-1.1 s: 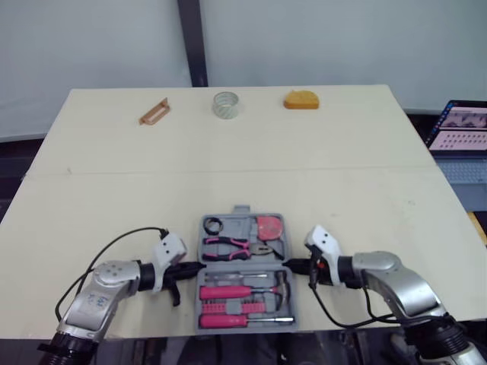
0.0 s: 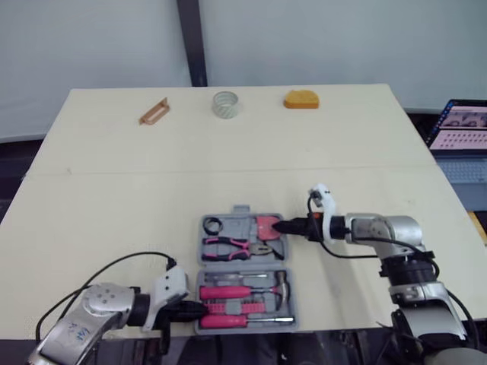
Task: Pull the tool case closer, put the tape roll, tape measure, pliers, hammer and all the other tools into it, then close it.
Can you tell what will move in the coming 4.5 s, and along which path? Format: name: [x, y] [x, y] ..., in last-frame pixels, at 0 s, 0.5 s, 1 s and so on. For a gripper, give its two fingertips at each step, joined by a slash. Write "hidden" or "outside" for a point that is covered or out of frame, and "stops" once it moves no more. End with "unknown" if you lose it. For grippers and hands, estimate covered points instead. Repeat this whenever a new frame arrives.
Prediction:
grey plastic tool case: [246, 274] [242, 275] [239, 272] [237, 272] [234, 273] [233, 279] [233, 285] [233, 294] [235, 300] [235, 300]
left gripper: [208, 309]/[205, 312] [213, 313]/[210, 315] [212, 313]/[208, 316] [210, 308]/[207, 310] [207, 300]/[204, 303] [203, 297]/[201, 300] [195, 295]/[192, 298] [181, 287]/[179, 289] [151, 264]/[141, 258] [126, 247]/[104, 230]
right gripper: [272, 226]/[275, 228] [259, 226]/[268, 230] [256, 227]/[266, 232] [260, 228]/[269, 221] [264, 235]/[273, 219] [268, 250]/[273, 228] [269, 266]/[270, 241] [272, 279]/[269, 251] [305, 271]/[306, 246] [350, 252]/[361, 233]

